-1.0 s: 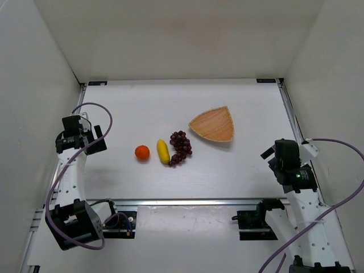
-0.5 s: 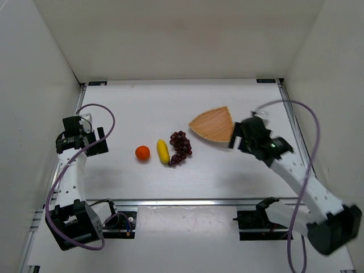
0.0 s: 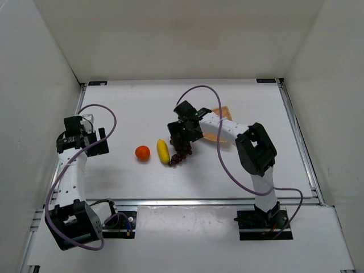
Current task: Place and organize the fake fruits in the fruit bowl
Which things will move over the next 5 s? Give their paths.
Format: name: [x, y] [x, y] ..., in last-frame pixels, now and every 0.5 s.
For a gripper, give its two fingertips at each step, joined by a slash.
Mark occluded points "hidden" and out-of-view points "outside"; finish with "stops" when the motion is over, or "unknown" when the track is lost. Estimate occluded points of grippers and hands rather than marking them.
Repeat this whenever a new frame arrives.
dark red grape bunch: [181, 148] [180, 147] [209, 115] [219, 111] [218, 118] stops
round orange fruit: [142, 152] [142, 152] [142, 152] [142, 152] [142, 152] [143, 149] [182, 104] [201, 122] [205, 124] [208, 121] [208, 121]
yellow oblong fruit: [163, 151] [163, 151] [163, 151] [163, 151] [163, 151] [163, 151] [163, 151] [163, 151] [163, 151] [164, 151] [172, 145]
robot's left gripper: [86, 154]/[106, 150] [90, 156]/[110, 153] [96, 155]/[115, 154] [123, 144]/[140, 150] [133, 152]/[148, 159] [136, 152]/[148, 158] [174, 95]/[186, 103] [201, 122]/[212, 134] [160, 98]/[176, 108] [98, 130]/[117, 131] [96, 132]/[116, 132]
robot's right gripper: [175, 146]/[192, 141] [181, 149]/[184, 148] [204, 116]/[210, 116] [214, 121]/[229, 120] [218, 111]/[237, 111] [221, 120]/[240, 121] [233, 128]/[252, 134] [240, 134]/[259, 141] [198, 148]/[216, 143] [155, 156]/[170, 150] [168, 150]/[176, 148]

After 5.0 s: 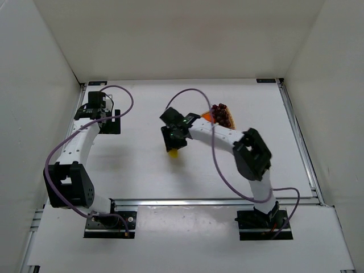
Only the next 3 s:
yellow oblong fruit: [172, 145] [220, 130] [224, 131] [220, 134] stops
robot's right gripper: [168, 150]/[176, 148] [218, 125]/[224, 131] [213, 124]/[224, 138] [234, 108]/[248, 123] [266, 157]/[280, 174] [265, 162]/[279, 179] unknown

